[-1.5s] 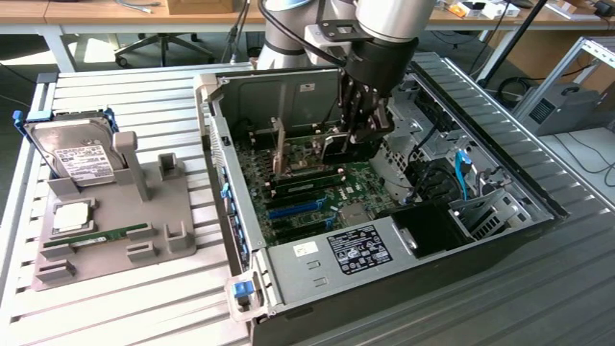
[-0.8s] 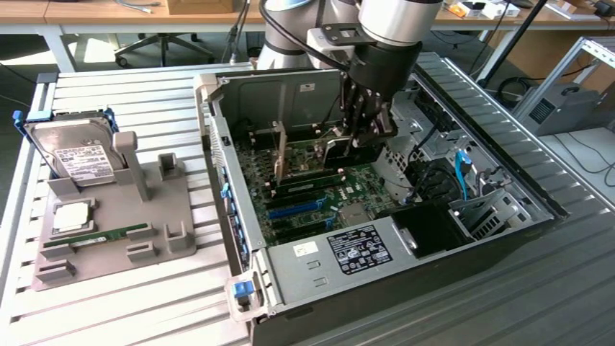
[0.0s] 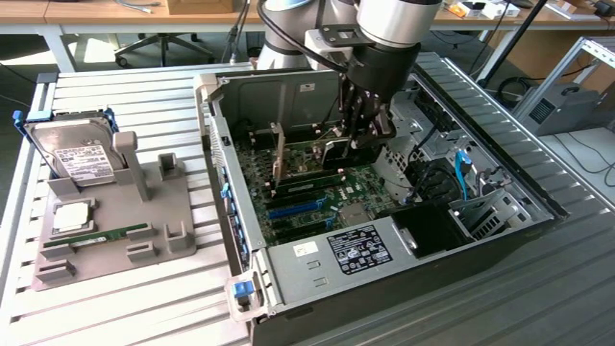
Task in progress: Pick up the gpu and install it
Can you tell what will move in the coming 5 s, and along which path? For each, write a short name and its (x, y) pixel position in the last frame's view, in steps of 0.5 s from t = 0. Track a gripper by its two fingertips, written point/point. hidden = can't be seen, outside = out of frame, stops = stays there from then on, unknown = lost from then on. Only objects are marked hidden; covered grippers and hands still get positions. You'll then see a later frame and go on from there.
graphics card: (327, 155) (325, 157) (323, 160) (321, 162) (319, 164) (318, 166) (316, 167) (314, 169) stops
robot gripper: (356, 148)/(353, 141) (353, 151)/(350, 144) (350, 154)/(347, 147) (347, 156)/(344, 149) (345, 159)/(342, 152) (344, 160)/(341, 153) (342, 162)/(339, 155) (339, 163)/(336, 157) (340, 165)/(337, 159) stops

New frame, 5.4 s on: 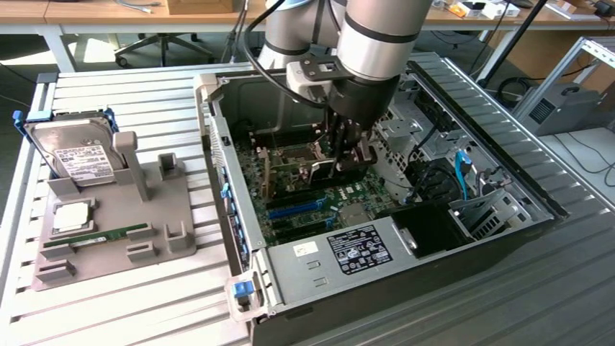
graphics card: (315, 175) (314, 177) (313, 179) (312, 180) (312, 181) (312, 181) (311, 184) (311, 186) stops
robot gripper: (340, 170)/(337, 163) (339, 173)/(336, 166) (337, 175)/(334, 168) (336, 177)/(334, 170) (336, 177)/(333, 170) (336, 178)/(333, 171) (335, 180)/(332, 174) (334, 182)/(331, 175) (333, 184)/(330, 177) stops

